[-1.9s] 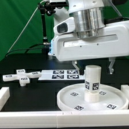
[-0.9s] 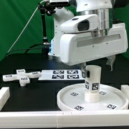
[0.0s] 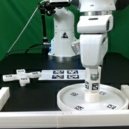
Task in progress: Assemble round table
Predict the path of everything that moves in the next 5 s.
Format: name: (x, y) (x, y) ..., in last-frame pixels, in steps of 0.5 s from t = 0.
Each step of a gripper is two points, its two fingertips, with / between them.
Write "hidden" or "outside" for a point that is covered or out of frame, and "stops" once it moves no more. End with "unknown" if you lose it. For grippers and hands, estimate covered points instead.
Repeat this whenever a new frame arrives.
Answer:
gripper: (95, 79)/(99, 72) (98, 80)/(93, 73) (97, 80)/(89, 73) (95, 79)/(91, 74) (92, 79)/(94, 75) (89, 79)/(97, 75) (86, 78)/(100, 77) (85, 78)/(100, 77) (86, 77)/(99, 79) (87, 76)/(99, 79) (90, 76)/(95, 80)

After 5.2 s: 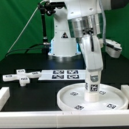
gripper: (93, 76)/(95, 80) (94, 76)/(93, 80) (92, 75)/(98, 81) (87, 76)/(102, 80) (84, 77)/(108, 77) (83, 78)/(107, 76) (88, 80)/(107, 75) (89, 81)/(103, 74) (90, 81)/(98, 74) (91, 80)/(96, 75) (90, 80)/(97, 75)

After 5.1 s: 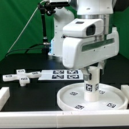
gripper: (89, 79)/(98, 75) (87, 79)/(99, 76) (85, 78)/(100, 78) (85, 77)/(99, 79) (86, 77)/(97, 79) (88, 76)/(93, 80) (91, 76)/(92, 81) (88, 74)/(96, 81) (85, 75)/(100, 80) (83, 76)/(107, 76) (83, 78)/(107, 75)

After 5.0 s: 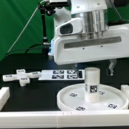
gripper: (83, 78)/(107, 75) (85, 79)/(105, 74) (86, 80)/(101, 73) (87, 81)/(97, 74) (88, 80)/(97, 75) (88, 79)/(97, 75) (86, 79)/(99, 76) (85, 78)/(100, 77) (84, 77)/(99, 78) (79, 72)/(103, 72) (75, 64)/(98, 63)

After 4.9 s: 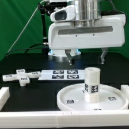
gripper: (75, 64)/(98, 63) (53, 64)/(75, 62) (41, 64)/(63, 62) (26, 65)/(47, 65) (22, 66)/(42, 65) (10, 66)/(28, 67) (10, 68)/(27, 69) (12, 68)/(28, 70) (11, 70)/(27, 72) (12, 72)/(28, 73) (12, 73)/(28, 75)

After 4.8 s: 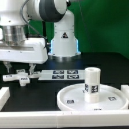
gripper: (12, 73)/(28, 74) (12, 73)/(29, 75) (13, 75)/(29, 76) (13, 75)/(30, 77) (13, 74)/(29, 76) (13, 74)/(30, 76) (14, 75)/(30, 77) (14, 73)/(31, 75) (15, 74)/(31, 75) (15, 74)/(33, 76) (16, 75)/(33, 77)

